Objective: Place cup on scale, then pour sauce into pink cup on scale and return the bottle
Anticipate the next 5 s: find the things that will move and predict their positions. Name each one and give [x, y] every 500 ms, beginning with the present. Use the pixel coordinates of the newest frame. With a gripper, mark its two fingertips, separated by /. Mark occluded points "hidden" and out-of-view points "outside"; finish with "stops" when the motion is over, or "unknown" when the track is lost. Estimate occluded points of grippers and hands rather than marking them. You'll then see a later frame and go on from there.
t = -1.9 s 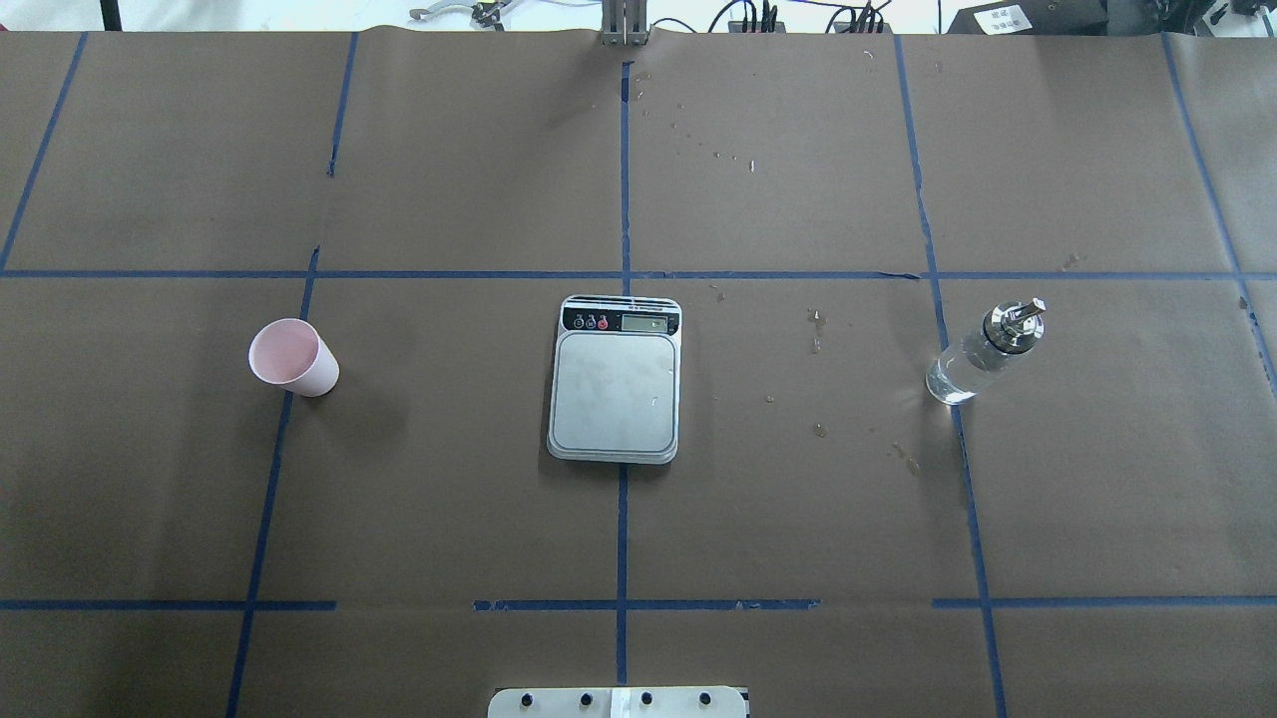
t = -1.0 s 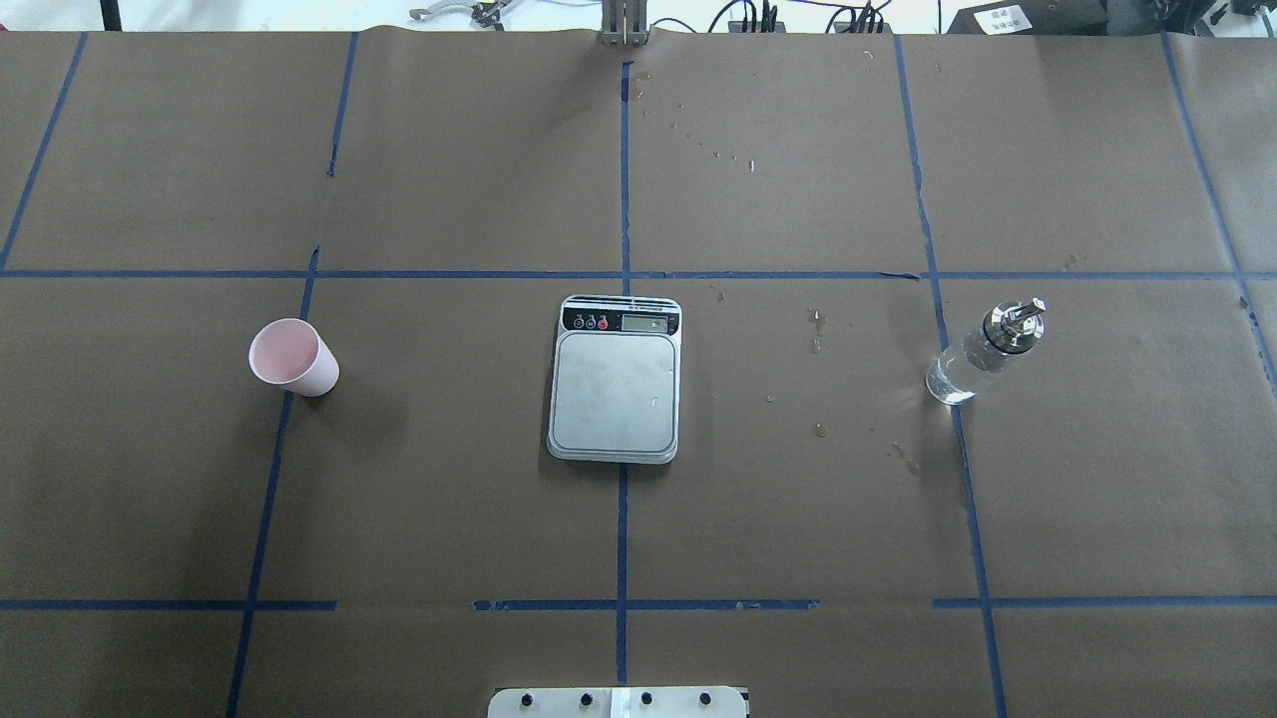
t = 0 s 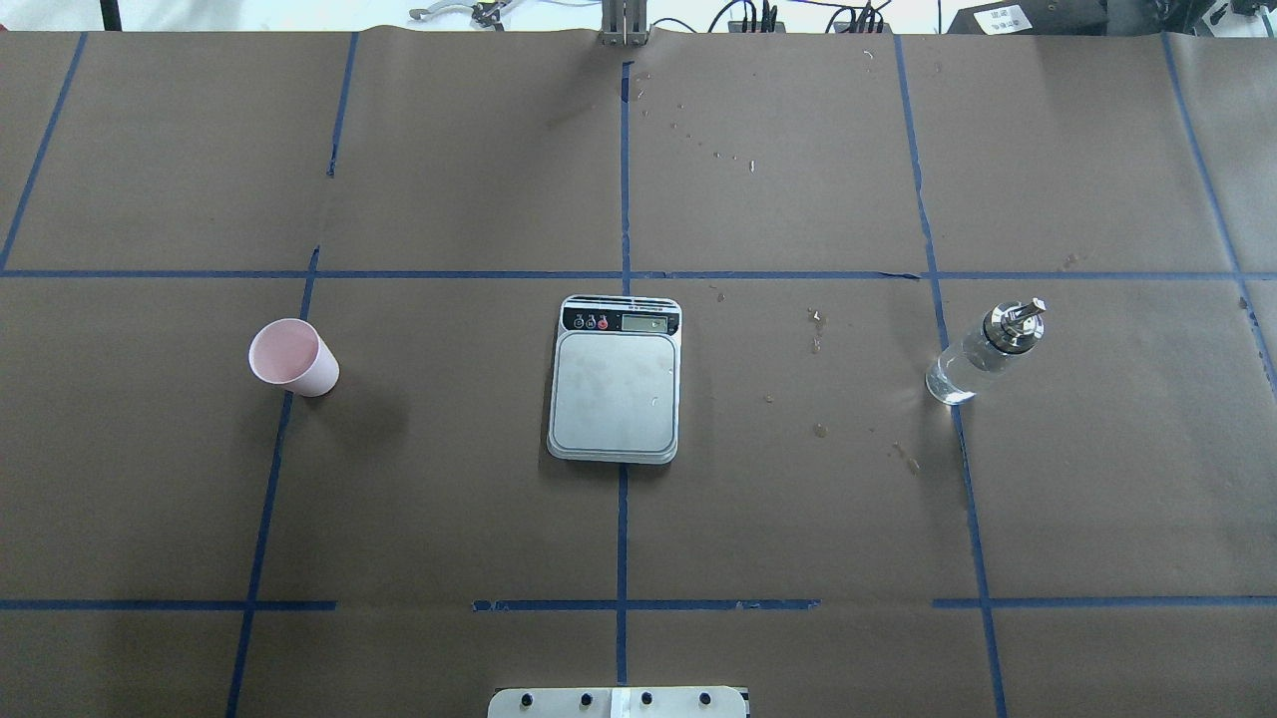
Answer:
pink cup: [295, 357] [295, 357] [295, 357] [295, 357] [295, 357] [295, 357] [297, 354] [299, 350] [376, 341] [495, 328] [568, 327]
robot's left gripper: outside [53, 259]/[135, 259] [170, 329]/[251, 318] [205, 355]/[283, 343] [214, 357]/[289, 347] [222, 362]/[293, 353] [256, 366]/[281, 363] [267, 363]/[270, 362] [310, 315]/[313, 315] [442, 307]/[445, 305] [553, 353]/[555, 351]

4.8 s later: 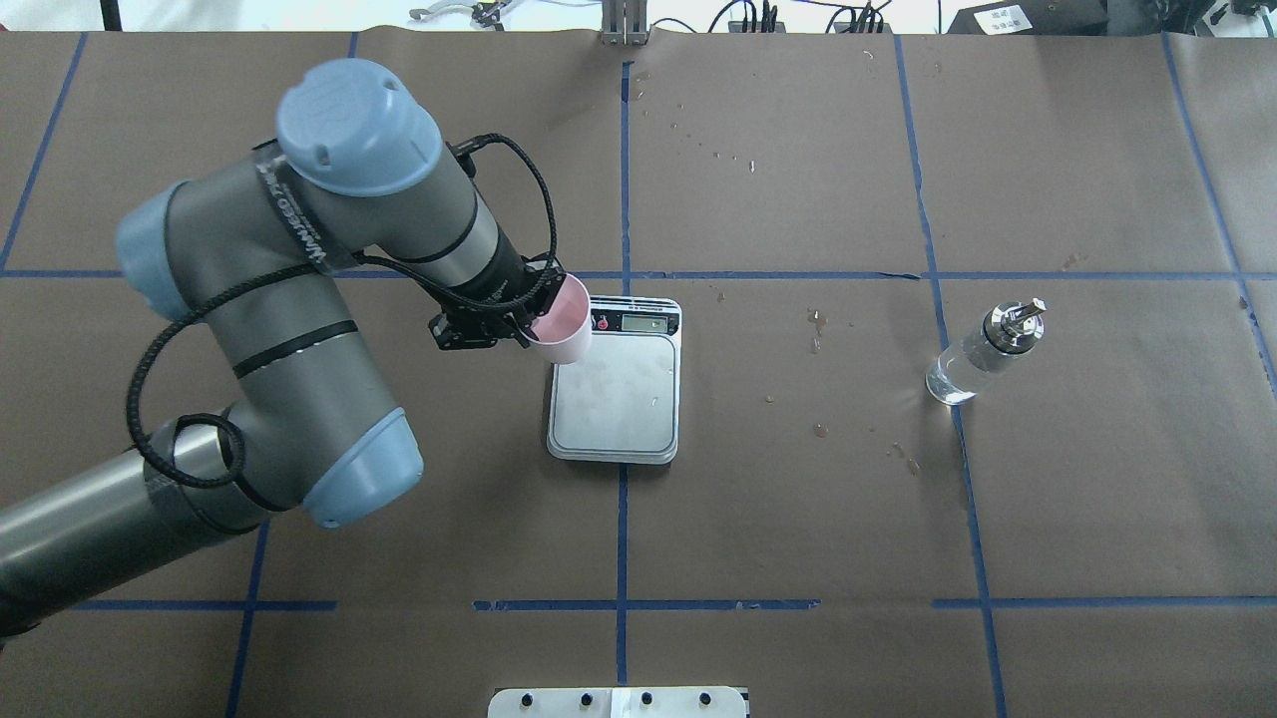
pink cup: [559, 321] [578, 334] [597, 346] [610, 354] stops
robot's left gripper: [519, 337]/[522, 335] [567, 366]/[569, 365] [577, 370]/[580, 369] [572, 374]/[589, 366] [522, 377]/[600, 343] [434, 319]/[523, 290] [349, 264]/[442, 240] [277, 218]/[373, 203] [136, 177]/[233, 187] [26, 158]/[122, 186] outside/[79, 171]
robot's right gripper: outside outside outside outside outside outside [1114, 324]/[1219, 337] [1039, 408]/[1138, 416] [1011, 402]/[1100, 401] [999, 390]/[1084, 386] [968, 395]/[1049, 388]

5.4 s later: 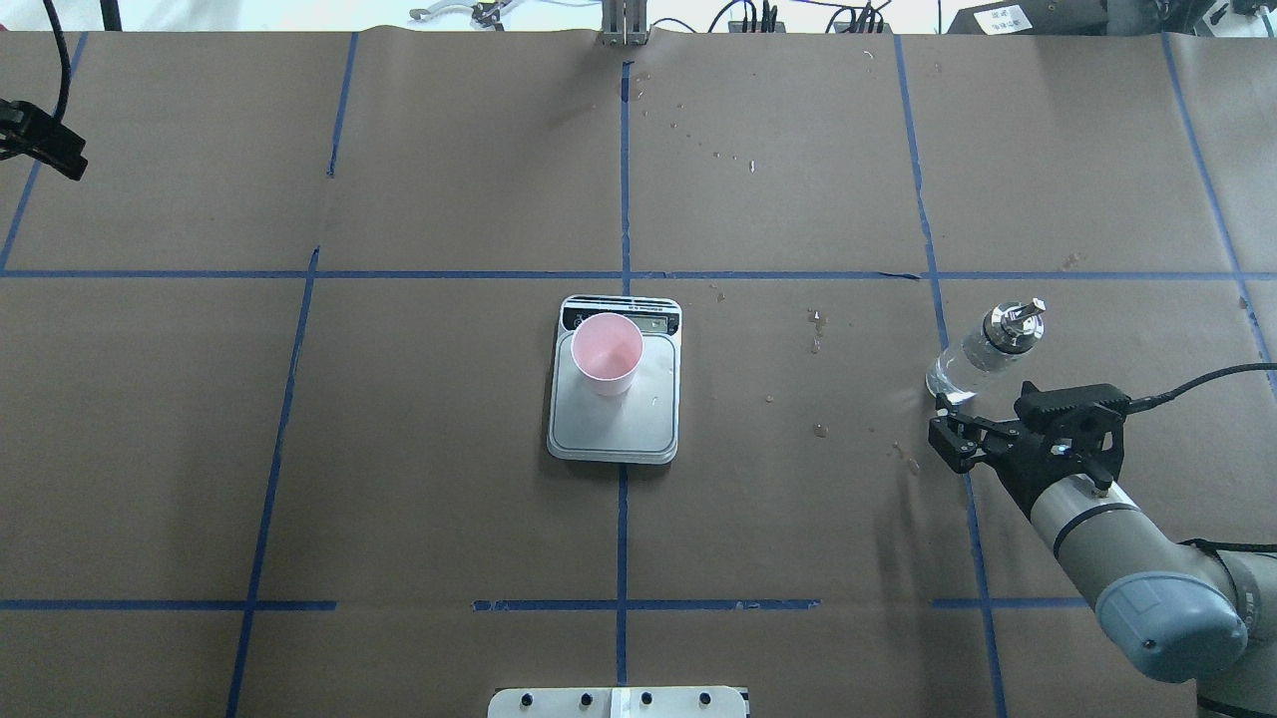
clear bottle with metal spout: [982, 355] [982, 355] [982, 355] [980, 354] [978, 353] [961, 304] [935, 253] [863, 243] [820, 250] [789, 271] [770, 278]
robot's left gripper: outside/[74, 168] outside/[74, 166] outside/[74, 165] outside/[75, 162] outside/[77, 161] outside/[83, 156] outside/[75, 163] outside outside outside outside
robot's right gripper: [942, 397]/[1021, 386] [950, 389]/[1028, 377] [953, 371]/[1032, 359] [940, 359]/[1019, 349] [938, 347]/[1007, 338] [927, 297]/[983, 288] [897, 253]/[958, 238] [833, 239]/[895, 214] [804, 246]/[859, 208] [770, 275]/[817, 238] [757, 283]/[796, 247]

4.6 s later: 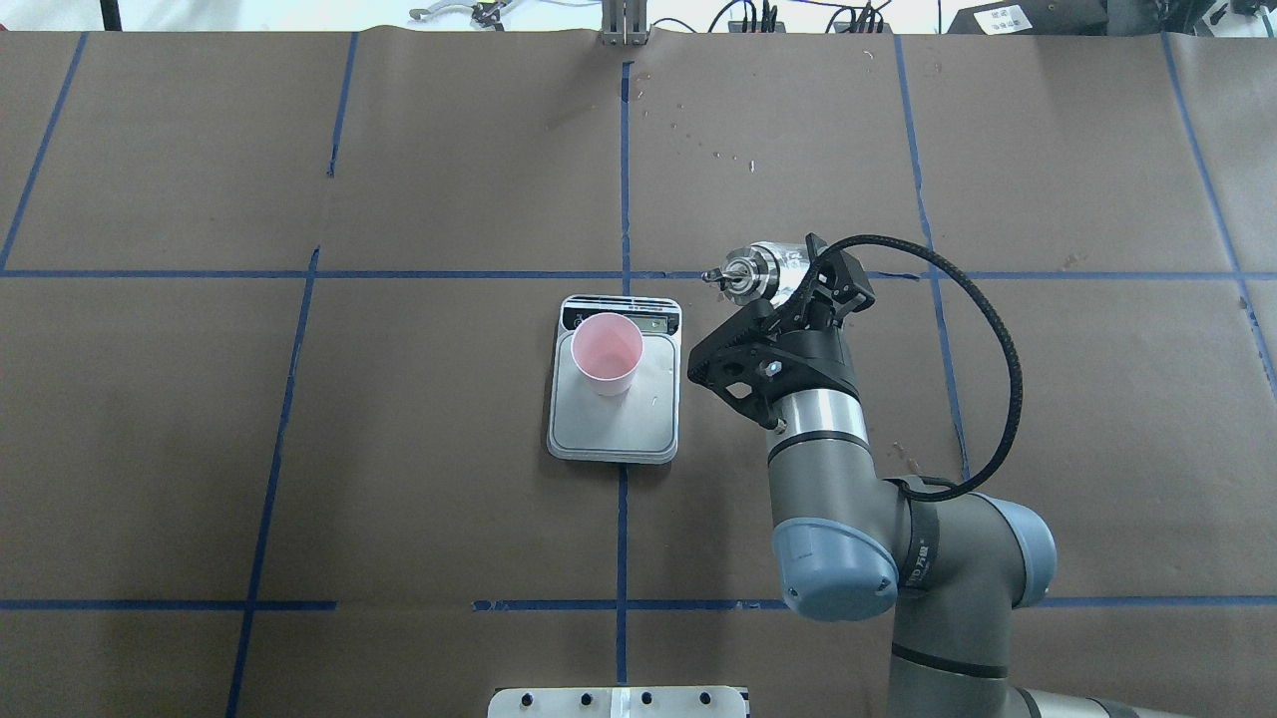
clear bottle with metal spout: [782, 275] [766, 279] [758, 276] [752, 273] [748, 259] [743, 246] [741, 238] [741, 235] [741, 246] [737, 260] [737, 273]
robot's right gripper: [767, 278]/[812, 241] [748, 284]/[784, 248] [741, 285]/[766, 252] [746, 274]/[755, 240] [754, 266]/[749, 232] [747, 247]/[728, 215] [750, 236]/[718, 206] [747, 235]/[720, 203] [740, 248]/[731, 213] [728, 262]/[740, 226] [719, 272]/[755, 239]

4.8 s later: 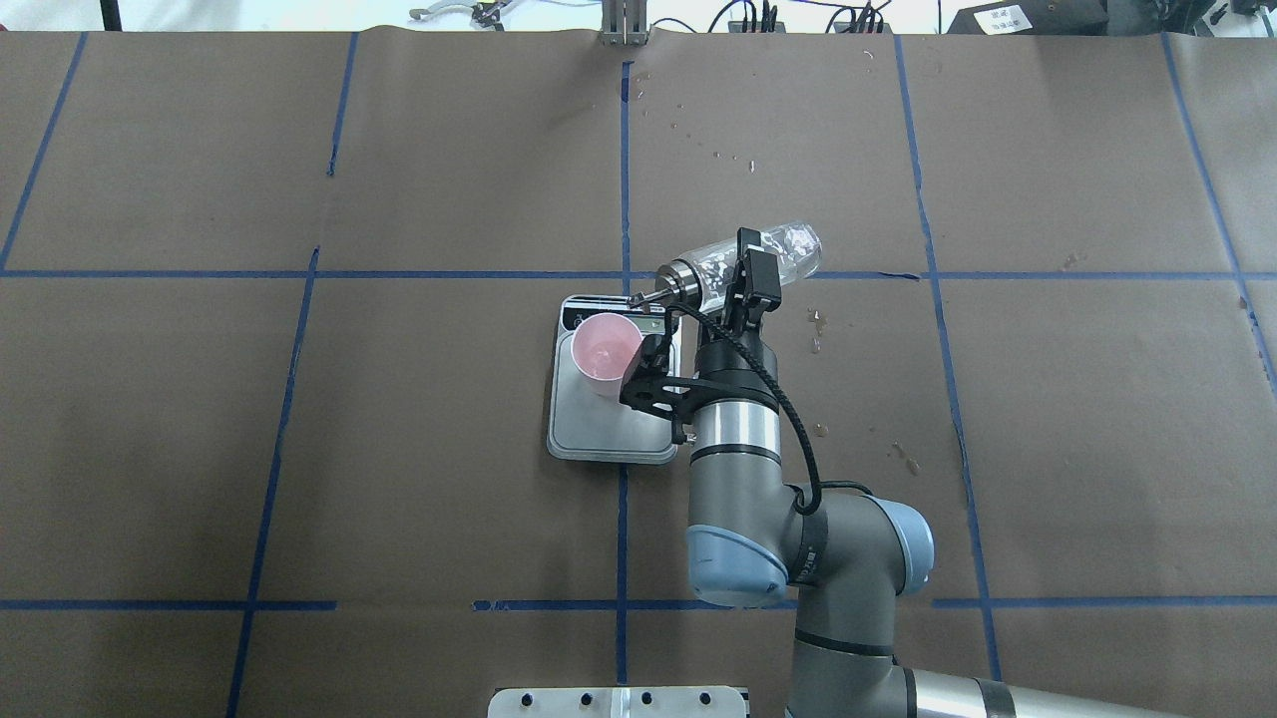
clear bottle with metal spout: [736, 267] [738, 280] [740, 293] [829, 282] [936, 266] [1000, 261] [989, 275] [972, 291] [967, 302] stops
robot's right gripper: [724, 268]/[747, 233] [704, 273]/[754, 245] [701, 272]/[760, 256] [823, 260]/[880, 251] [956, 248]/[1013, 243] [967, 251]/[1022, 254] [955, 266]/[1008, 270] [936, 282]/[989, 285] [929, 295]/[983, 295] stops

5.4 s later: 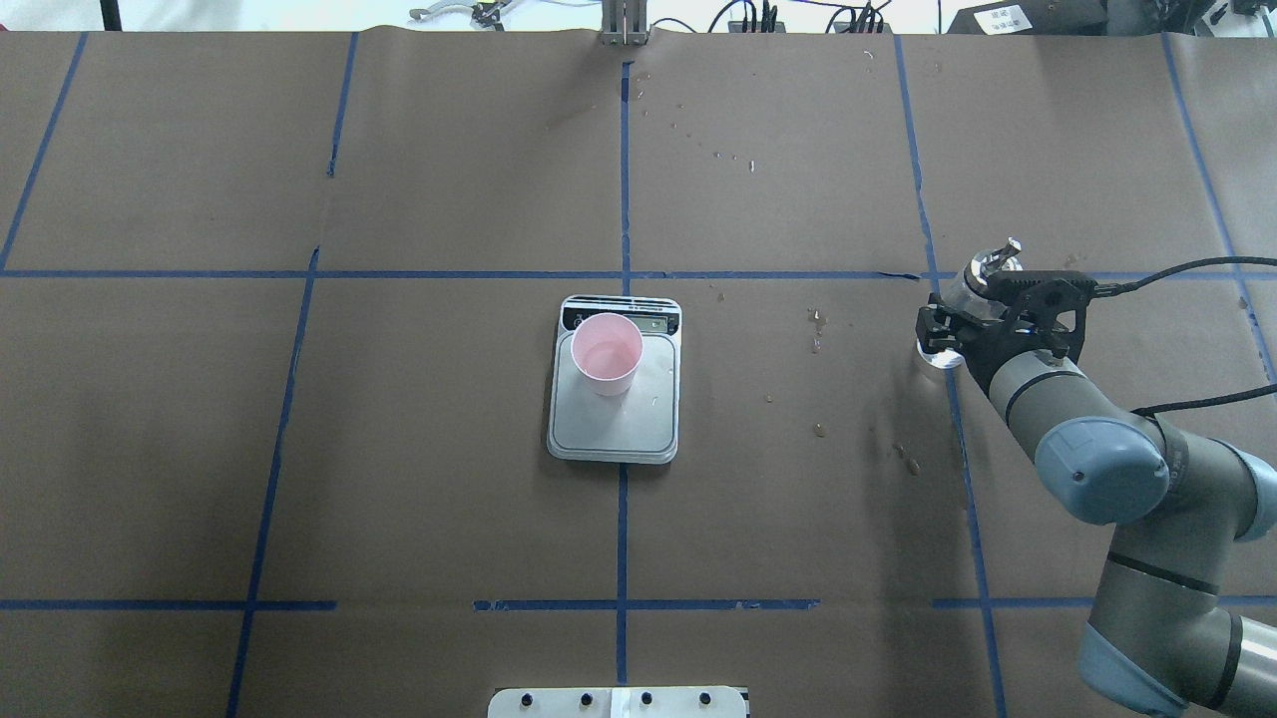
clear bottle with metal spout: [968, 307] [960, 314] [958, 325] [962, 333] stops
robot's right gripper: [934, 299]/[988, 299] [922, 299]/[999, 300] [915, 309]/[992, 310] [926, 339]/[1009, 338] [933, 379]/[1022, 377] [903, 384]/[1003, 384] [959, 298]/[1070, 291] [1109, 197]/[1215, 185] outside outside outside

